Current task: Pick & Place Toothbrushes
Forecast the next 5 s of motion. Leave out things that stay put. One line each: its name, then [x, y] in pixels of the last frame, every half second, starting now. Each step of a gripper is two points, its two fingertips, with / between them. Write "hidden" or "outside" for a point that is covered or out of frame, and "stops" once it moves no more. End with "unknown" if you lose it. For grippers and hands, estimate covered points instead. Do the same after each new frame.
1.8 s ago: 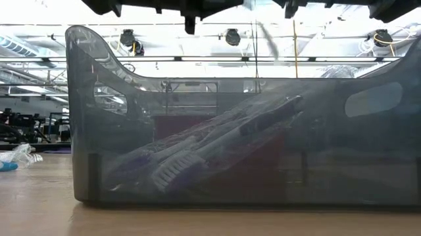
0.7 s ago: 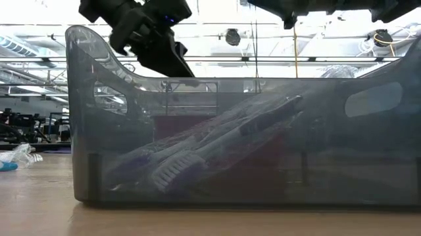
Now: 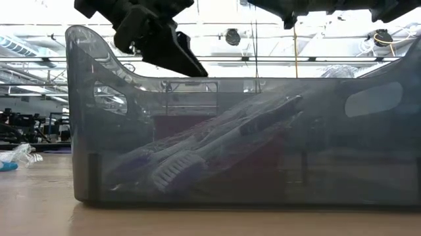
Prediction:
wrapped gray toothbrush: hidden hidden hidden hidden [218, 90] [211, 102] [204, 126] [202, 131] stops
robot's left gripper: [207, 76]/[201, 77] [215, 93]/[209, 97] [226, 122]/[217, 131] [223, 121]/[223, 122] [226, 88]/[226, 88] [224, 101]/[224, 101] [222, 101]/[226, 101] [167, 111]/[170, 114] [83, 103]/[88, 110] [20, 124]/[36, 127] [8, 141]/[29, 142]
robot's right gripper: outside outside/[248, 2] [249, 2]/[248, 5] [249, 5]/[249, 8] [248, 9]/[248, 12] [248, 10]/[248, 13] [248, 12]/[248, 15] [249, 18]/[249, 21] [249, 19]/[249, 22] [250, 26]/[250, 29] [251, 30]/[250, 32]

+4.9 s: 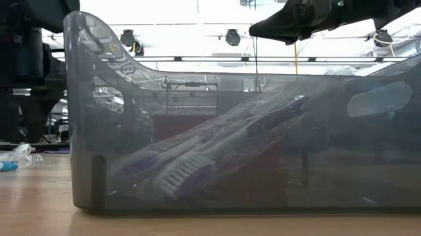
wrapped green toothbrush: [20, 154] [25, 154] [39, 139] [72, 101] [121, 66] [170, 32] [190, 31] [199, 35] [199, 50] [196, 68] [194, 87]
robot's left gripper: [9, 139]/[30, 141] [5, 162]/[27, 162] [38, 156]/[40, 156] [118, 84]/[119, 84] [170, 10]/[170, 10] [192, 7]/[193, 6] [201, 10]/[201, 9] [211, 13]/[212, 13] [208, 20]/[209, 17] [179, 12]/[179, 9] [172, 22]/[172, 20]
robot's right gripper: [251, 30]/[250, 32] [251, 31]/[251, 33] [251, 31]/[251, 33] [252, 17]/[250, 20] [230, 5]/[229, 10] [211, 3]/[209, 13] outside/[210, 10] outside/[210, 6] [210, 5]/[210, 6] [207, 27]/[207, 28] [195, 62]/[195, 63]

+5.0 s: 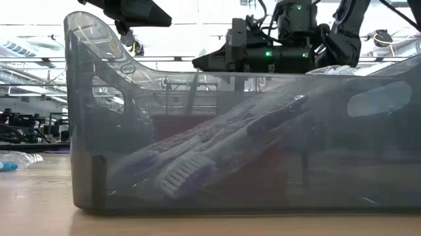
wrapped green toothbrush: [194, 87] [201, 99] [207, 111] hidden hidden hidden hidden hidden hidden hidden hidden
robot's left gripper: [172, 22]/[172, 20] [172, 29]/[173, 27] stops
robot's right gripper: [195, 62]/[195, 63] [194, 78]/[194, 78] [192, 78]/[196, 85] [200, 68]/[207, 76] [243, 75]/[245, 80] [300, 96]/[300, 100] [347, 118]/[348, 116] [367, 135]/[368, 131] [363, 151]/[365, 148] [360, 150]/[360, 150] [331, 129]/[331, 129]

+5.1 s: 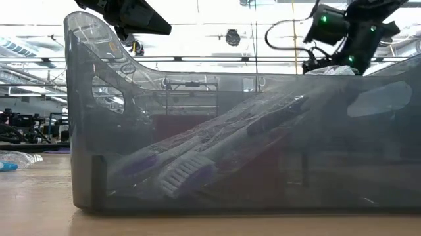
wrapped purple and white toothbrush: hidden [267, 56] [238, 16] [233, 16] [228, 16] [223, 17] [221, 19] [214, 18] [189, 6] [179, 12] [186, 63]
robot's left gripper: [172, 31]/[172, 28] [180, 18]/[180, 15] [204, 6]/outside [219, 19]/[223, 6] [220, 23]/[225, 9] [224, 9]/[225, 9] [225, 10]/[225, 10] [211, 7]/[211, 7] outside outside [207, 20]/[207, 20]
robot's right gripper: [324, 124]/[324, 124] [260, 44]/[260, 44] outside outside outside outside outside outside/[237, 5] [247, 20]/[244, 29] [248, 28]/[247, 36] [252, 39]/[251, 46]

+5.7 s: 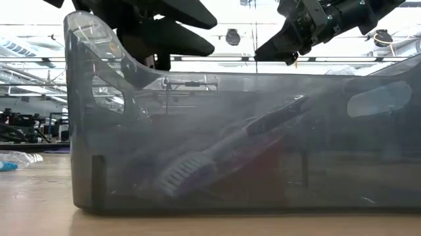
wrapped blue toothbrush: [7, 165] [7, 165] [7, 165] [7, 165] [7, 165] [7, 165] [7, 165] [17, 115] [72, 67] [156, 41] [181, 46]
robot's left gripper: [211, 48]/[212, 26] [180, 43]/[181, 10] [36, 110]/[40, 104] [4, 120]/[8, 115] outside outside outside [25, 134]/[25, 134] [135, 28]/[135, 28] [181, 3]/[181, 3] [198, 16]/[198, 15]
robot's right gripper: [257, 52]/[256, 58] [257, 57]/[256, 62] [258, 59]/[257, 63] [258, 59]/[257, 64] [259, 60]/[258, 65] [259, 60]/[258, 65] [259, 60]/[258, 65] [259, 61]/[258, 65] [250, 36]/[248, 45] [223, 11]/[221, 22] [208, 4]/[207, 16]

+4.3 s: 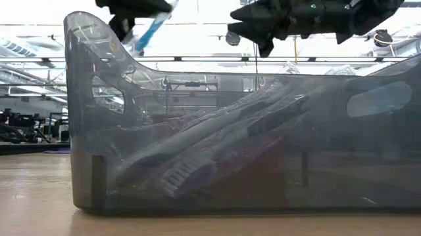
wrapped blue toothbrush: [145, 39] [173, 43] [191, 49] [199, 52] [202, 56] [207, 63] [191, 77] [189, 88] [197, 89] hidden hidden
robot's left gripper: [171, 11]/[171, 11] [191, 11]/[191, 10] [206, 20]/[207, 19] [210, 18]/[210, 17] [201, 19]/[203, 8] [191, 5]/outside [188, 13]/[189, 0] [187, 16]/[188, 4] stops
robot's right gripper: [232, 16]/[230, 26] [213, 6]/[211, 18] [208, 2]/[206, 14] [206, 11]/[206, 12] [207, 13]/[206, 14] [213, 12]/[213, 14] [195, 42]/[195, 44] [192, 56]/[192, 58] [193, 56]/[194, 69] [210, 33]/[209, 48] [239, 59]/[236, 69]

